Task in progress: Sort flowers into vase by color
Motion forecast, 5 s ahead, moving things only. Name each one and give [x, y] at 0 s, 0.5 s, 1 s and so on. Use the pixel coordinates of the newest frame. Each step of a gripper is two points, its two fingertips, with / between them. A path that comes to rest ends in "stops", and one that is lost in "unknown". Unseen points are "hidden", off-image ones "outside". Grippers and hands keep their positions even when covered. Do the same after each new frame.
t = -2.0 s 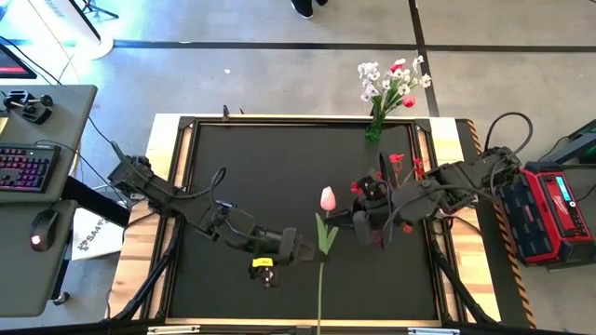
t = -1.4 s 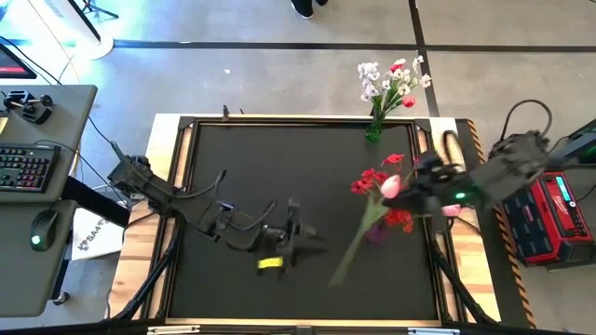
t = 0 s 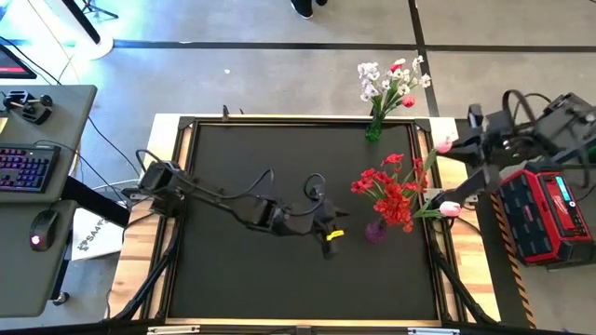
pink tulip with green leaves: [428, 163] [413, 177] [415, 176] [422, 174] [434, 158] [441, 158] [428, 176] [434, 162] [425, 162] [405, 210] [383, 269]
left gripper: [349, 213]/[349, 215] [354, 217]/[354, 219] [359, 214]/[359, 217] [366, 212]/[366, 220] [367, 211]/[368, 221] [367, 210]/[368, 221] [367, 210]/[368, 221] [366, 214]/[366, 219] [366, 216]/[366, 219] [359, 219]/[359, 222] [349, 222]/[349, 225]
right gripper: [435, 152]/[435, 155] [415, 172]/[415, 176] [418, 173]/[418, 177] [427, 169]/[427, 173] [441, 148]/[441, 152] [447, 151]/[446, 155] [434, 177]/[433, 181] [439, 157]/[438, 161] [429, 157]/[429, 160] [416, 173]/[415, 179] [403, 192]/[403, 201]

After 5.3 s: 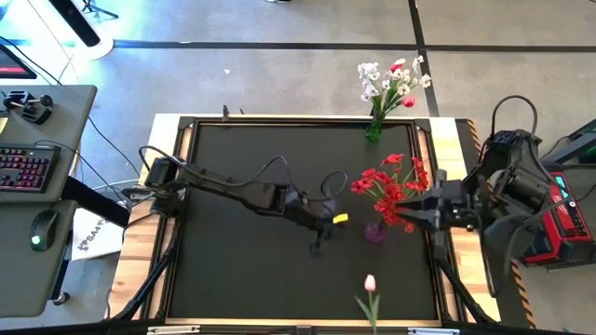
pink tulip with green leaves: [371, 304] [374, 310] [377, 315] [380, 320] [375, 325] [370, 327] [368, 324] [356, 318] [360, 312] [375, 293] [375, 275]
left gripper: [344, 223]/[344, 226] [347, 241]/[347, 246] [350, 259]/[350, 266] [354, 277]/[354, 287] [343, 294]/[341, 300] [340, 306]/[336, 312] [347, 309]/[342, 321] [345, 310]/[340, 321] [342, 306]/[340, 310] [346, 284]/[344, 287] [348, 272]/[347, 275]
right gripper: [395, 204]/[395, 214] [389, 243]/[390, 252] [382, 282]/[385, 290] [376, 321]/[380, 329] [372, 323]/[375, 329] [368, 326]/[371, 330] [368, 323]/[370, 327] [358, 316]/[359, 321] [365, 302]/[365, 312] [386, 257]/[387, 271] [376, 255]/[377, 265]

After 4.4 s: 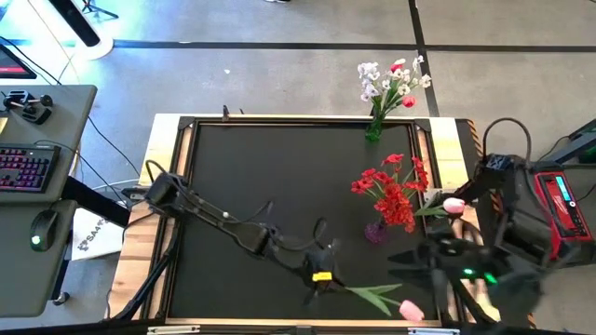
pink tulip with green leaves: [375, 297] [375, 279] [374, 261] [373, 248] [372, 253] [376, 251] [389, 238] [389, 221] [384, 213] [379, 208] [373, 204]
left gripper: [346, 287]/[344, 289] [348, 274]/[346, 277] [350, 262]/[349, 265] [352, 254]/[351, 257] [350, 261]/[349, 265] [353, 256]/[352, 262] [363, 233]/[363, 246] [372, 221]/[370, 238] [375, 217]/[373, 235] stops
right gripper: [388, 258]/[389, 273] [378, 255]/[379, 266] [367, 253]/[369, 260] [360, 252]/[362, 256] [368, 255]/[368, 259] [377, 251]/[377, 255] [387, 236]/[387, 240] [388, 219]/[388, 222] [383, 212]/[383, 216] [378, 209]/[378, 213] [372, 207]/[372, 211]

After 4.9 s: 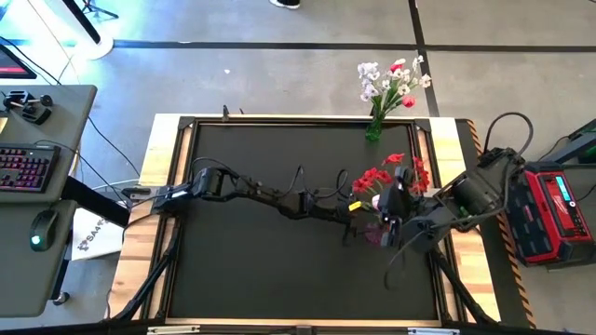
pink tulip with green leaves: [374, 204] [368, 204] [362, 205] [366, 199] [381, 187] [394, 179] [393, 184] stops
pink tulip with green leaves: hidden hidden [429, 271] [411, 277] [399, 254] [397, 235] [425, 233] [423, 233] stops
bunch of red flowers: [392, 192] [403, 207] [414, 222] [420, 246] [414, 232] [413, 219] [426, 213] [424, 209] [423, 205] stops
left gripper: [377, 213]/[375, 233] [378, 214]/[375, 233] [378, 215]/[375, 234] [378, 216]/[375, 236] [378, 219]/[375, 238] [378, 220]/[376, 240] [380, 219]/[377, 239] [378, 219]/[376, 238] [377, 218]/[375, 237] [354, 199]/[353, 211] [295, 163]/[295, 167]
right gripper: [373, 207]/[373, 210] [367, 208]/[367, 212] [361, 209]/[361, 213] [365, 202]/[365, 206] [377, 189]/[377, 193] [388, 181]/[388, 184] [390, 187]/[390, 191] [397, 176]/[398, 184] [403, 165]/[406, 176] [420, 138]/[430, 151] [429, 123]/[432, 130]

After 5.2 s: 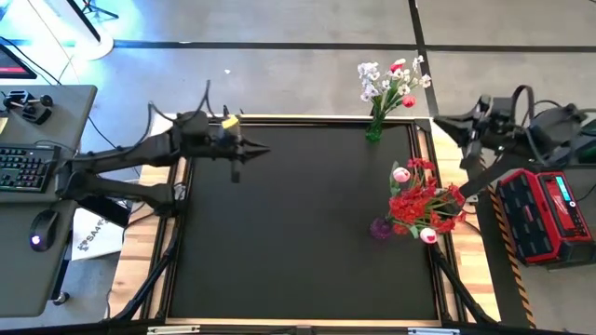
left gripper: [271, 148]/[271, 150] [260, 145]/[260, 146] [251, 146]/[251, 147] [248, 151]/[248, 153] stops
right gripper: [433, 117]/[433, 121] [435, 129]/[435, 132] [426, 142]/[426, 145] [420, 146]/[420, 149] [427, 141]/[427, 143] [436, 133]/[435, 135] [437, 125]/[437, 128] [436, 129]/[435, 131] [428, 141]/[428, 144] [427, 135]/[427, 137] [437, 122]/[437, 125]

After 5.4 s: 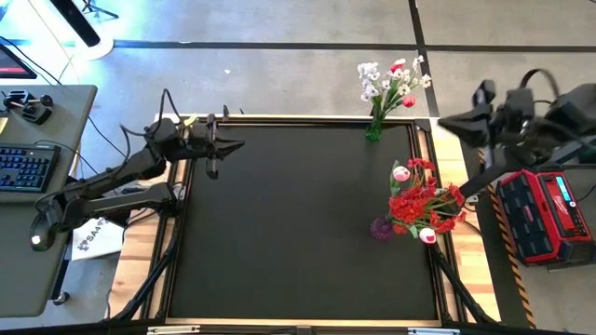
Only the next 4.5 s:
left gripper: [245, 142]/[245, 144] [246, 144]/[246, 146] [248, 149]/[248, 151] [250, 161]/[250, 163] [248, 164]/[248, 166] [248, 166]/[248, 167] [248, 166]/[248, 168] [248, 167]/[248, 169] stops
right gripper: [438, 120]/[438, 123] [453, 100]/[453, 102] [429, 128]/[429, 130] [427, 136]/[427, 139] [427, 151]/[427, 154] [423, 162]/[423, 165] [415, 172]/[415, 175] [413, 194]/[413, 196] stops

